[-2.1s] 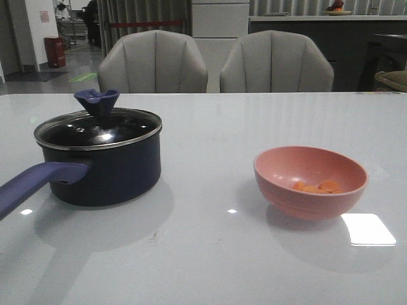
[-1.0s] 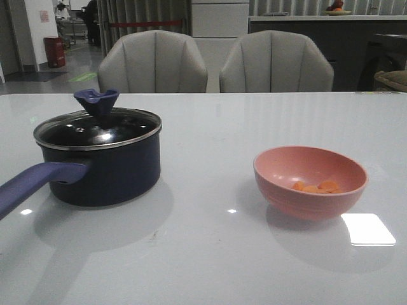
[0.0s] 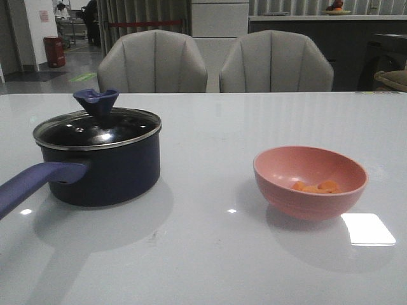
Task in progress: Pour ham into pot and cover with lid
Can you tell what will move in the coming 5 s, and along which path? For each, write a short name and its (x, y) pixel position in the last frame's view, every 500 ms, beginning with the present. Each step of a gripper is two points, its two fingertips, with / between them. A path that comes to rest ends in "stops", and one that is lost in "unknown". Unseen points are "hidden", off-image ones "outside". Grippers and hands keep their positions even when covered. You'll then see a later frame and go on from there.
glass lid with blue knob: (98, 125) (98, 125) (98, 125) (98, 125) (98, 125) (98, 125) (99, 124) (90, 113) (68, 88) (51, 69) hidden
left gripper: outside outside outside (48, 47)/(113, 38) (66, 82)/(129, 81) (67, 104)/(131, 104) (73, 109)/(129, 108) (64, 100)/(118, 101) (37, 73)/(94, 75) (15, 51)/(76, 55) outside

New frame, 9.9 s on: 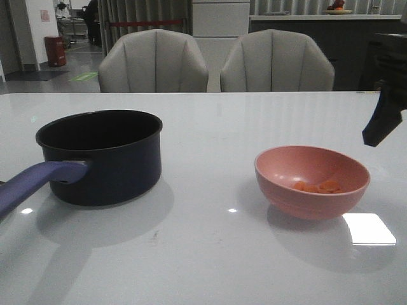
pink bowl: (311, 182) (311, 182) (303, 154) (192, 37) (130, 37) (105, 38) (89, 39) (117, 46) (152, 23) (305, 73) (313, 152)
orange ham slices: (317, 188) (317, 188) (310, 160) (194, 48) (140, 63) (117, 81) (102, 99) hidden hidden hidden hidden
right gripper: (369, 143)/(406, 156) (335, 168)/(375, 179) (336, 157)/(353, 162) (227, 35)/(245, 37) (138, 31)/(151, 31) (115, 47)/(127, 49) (108, 67)/(120, 72) (118, 46)/(131, 46) (190, 13)/(208, 14) (335, 66)/(353, 66) (344, 144)/(365, 139)

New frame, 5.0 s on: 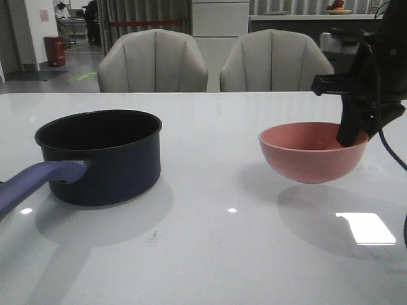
pink bowl: (313, 152) (314, 170) stops
right gripper: (344, 144)/(365, 139) (336, 148)/(365, 148) (373, 34)/(406, 42) outside outside outside outside outside outside outside outside

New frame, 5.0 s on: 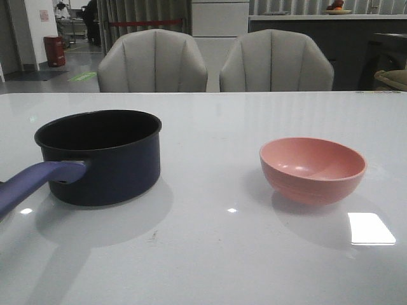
glass lid with blue knob: (1, 184) (1, 184) (1, 184) (3, 163) (7, 91) (65, 103) (89, 123) (95, 124) stops
left gripper: outside outside outside outside (0, 71)/(6, 72) (43, 82)/(80, 83) (63, 101)/(112, 104) (72, 96)/(121, 98) (66, 76)/(115, 78) outside outside

